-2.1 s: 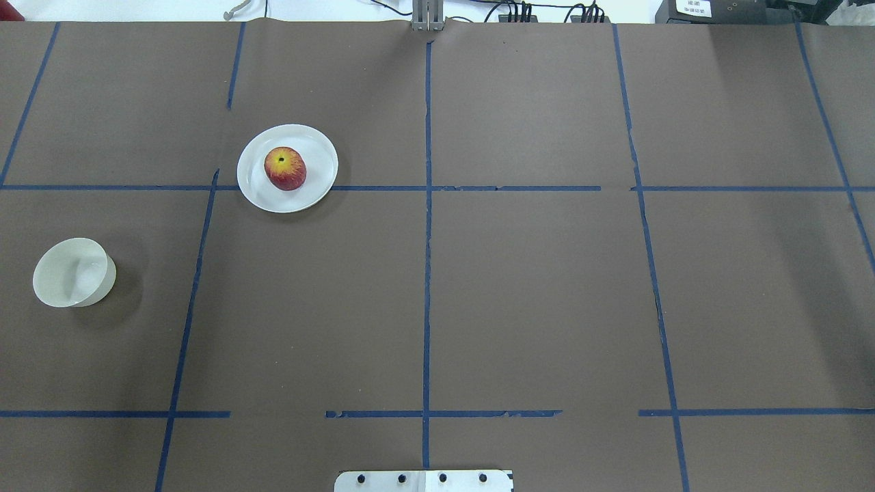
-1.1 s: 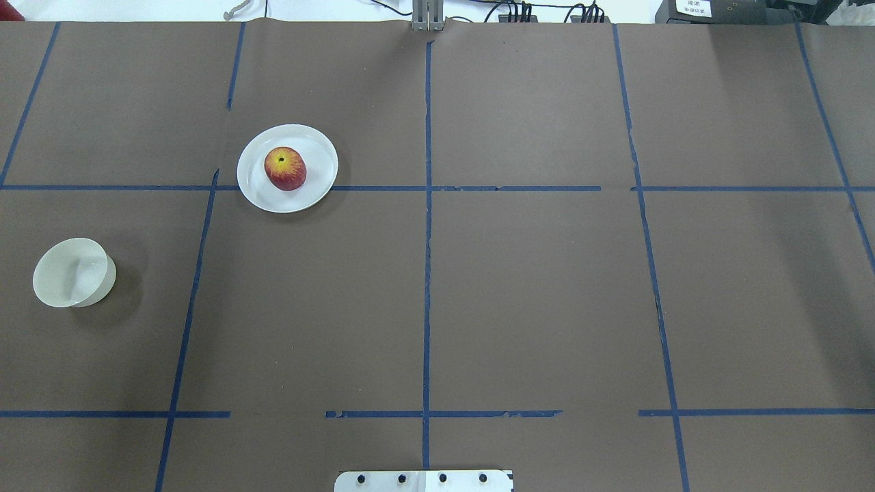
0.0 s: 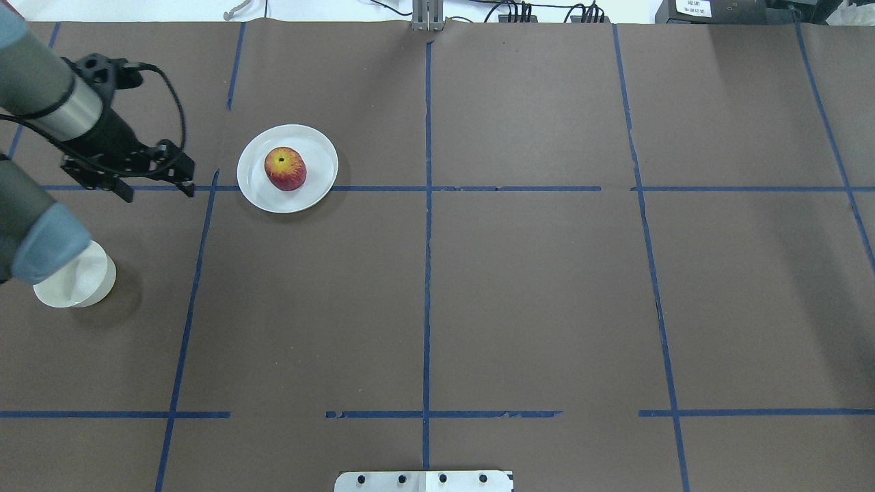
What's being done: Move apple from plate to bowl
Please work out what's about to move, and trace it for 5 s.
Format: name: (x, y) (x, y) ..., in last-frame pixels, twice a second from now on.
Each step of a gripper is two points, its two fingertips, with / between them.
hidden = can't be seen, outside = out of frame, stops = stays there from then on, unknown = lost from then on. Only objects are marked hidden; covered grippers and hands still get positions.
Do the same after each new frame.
red-yellow apple: (284, 168) (284, 168) (284, 168) (283, 169) (282, 169) (276, 168) (210, 180) (96, 231) (46, 265) (56, 263) (59, 261)
robot's left gripper: (134, 195)/(189, 191) (236, 187)/(287, 184) (258, 171)/(307, 169) (262, 161)/(309, 160) (263, 163)/(305, 162) (265, 159)/(299, 158) (200, 169)/(239, 169) (86, 217)/(128, 223) (38, 252)/(78, 259) (47, 252)/(85, 257) (53, 250)/(91, 255)

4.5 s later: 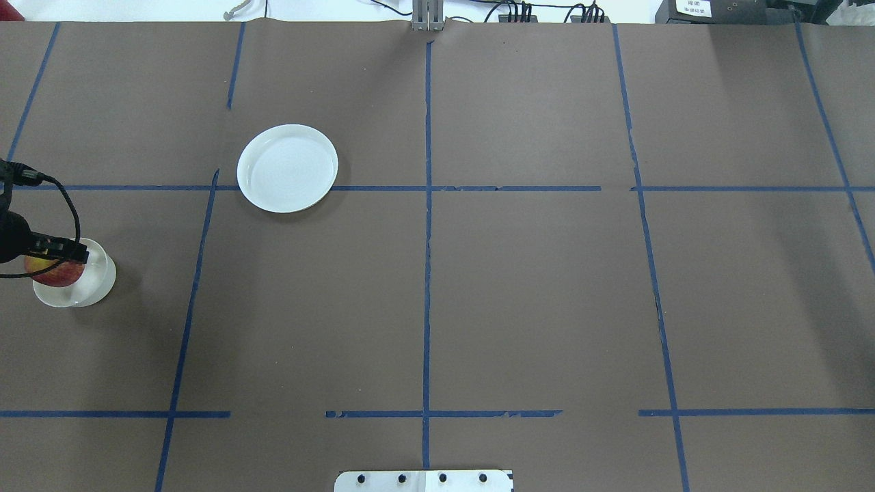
red-yellow apple: (56, 262) (59, 261) (63, 260) (65, 259) (74, 262) stops
robot's left gripper: (48, 251)/(86, 257) (53, 250)/(91, 255) (54, 250)/(92, 255) (57, 248)/(95, 252) (50, 247)/(101, 250) (39, 255)/(90, 260) outside outside outside outside outside

